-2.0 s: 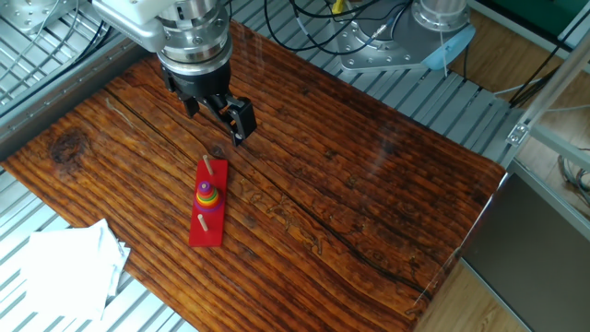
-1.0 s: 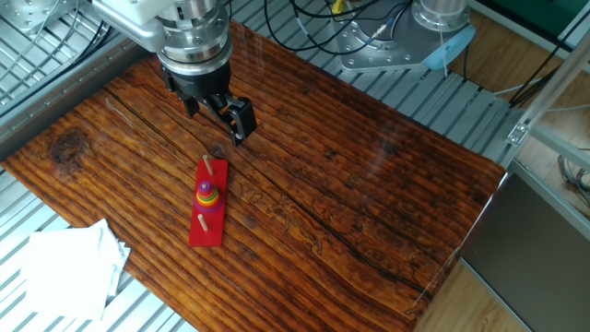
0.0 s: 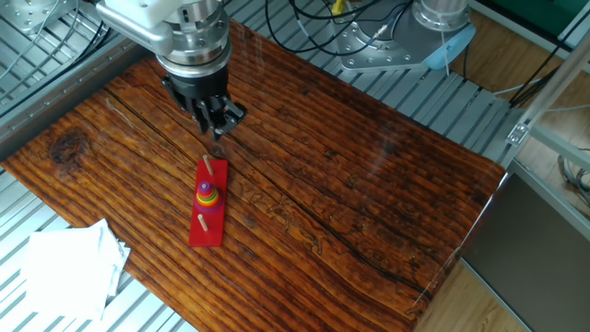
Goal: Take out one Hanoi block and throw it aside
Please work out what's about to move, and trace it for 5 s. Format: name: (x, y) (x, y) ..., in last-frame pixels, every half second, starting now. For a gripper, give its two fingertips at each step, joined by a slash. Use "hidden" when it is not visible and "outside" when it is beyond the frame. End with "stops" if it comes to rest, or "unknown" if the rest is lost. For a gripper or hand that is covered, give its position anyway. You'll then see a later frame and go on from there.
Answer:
gripper: (215, 132)/(207, 128) (210, 131)/(210, 131) (212, 131)/(211, 131) (216, 134)/(216, 134) (217, 133)/(216, 133) (217, 132)/(216, 132) (217, 133)/(217, 133) stops

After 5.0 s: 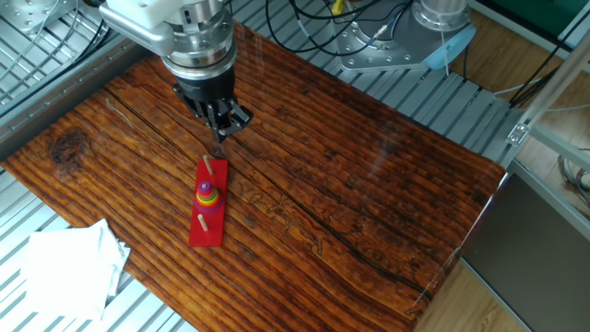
gripper: (221, 135)/(220, 134) (219, 135)/(219, 135) (220, 137)/(219, 137) (217, 133)/(217, 133) (218, 132)/(218, 132) (216, 137)/(215, 137) (213, 135)/(213, 135) (211, 127)/(210, 126) (213, 132)/(213, 132) (199, 150)/(199, 150) (170, 163)/(169, 163)

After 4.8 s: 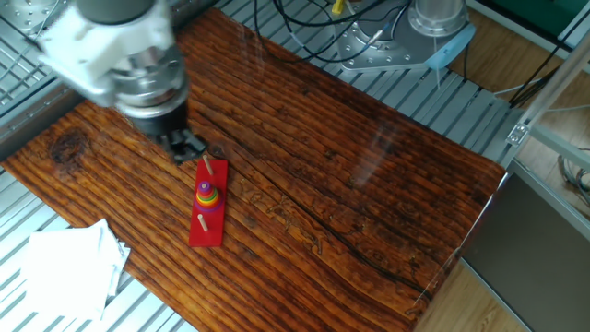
gripper: (180, 157)/(179, 157) (174, 177)/(173, 177) (199, 176)/(186, 169) (200, 183)/(185, 176) (205, 190)/(191, 183) (207, 189)/(193, 182) (209, 188)/(195, 182) stops

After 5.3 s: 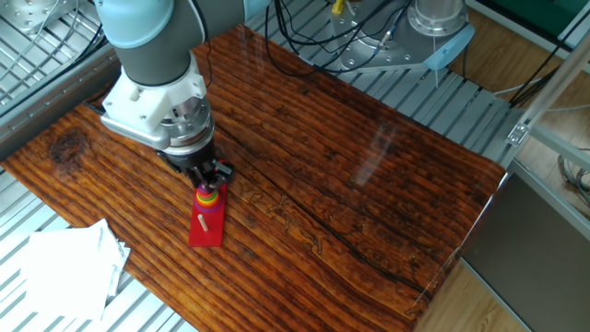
small purple ring: (205, 187) (204, 187) (203, 187) (205, 188) (218, 196) (231, 203) (242, 210) (244, 209) (244, 206) (248, 206) (263, 210)
gripper: (213, 189)/(199, 184) (211, 190)/(198, 185) (209, 189)/(200, 185) (209, 183)/(199, 179) (222, 183)/(213, 179) (241, 201)/(233, 196) (248, 210)/(240, 206) (249, 212)/(242, 207) (250, 208)/(242, 202) (252, 206)/(243, 200) (259, 208)/(240, 197)

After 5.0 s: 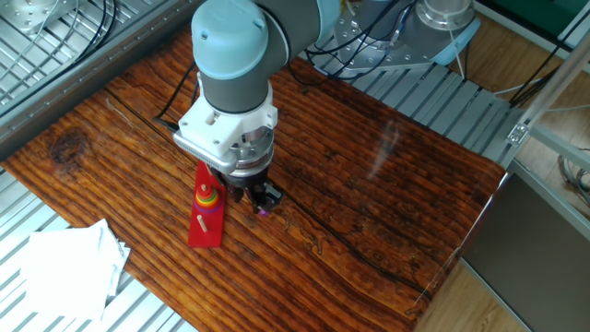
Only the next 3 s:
small purple ring: (263, 210) (277, 208) (267, 210) stops

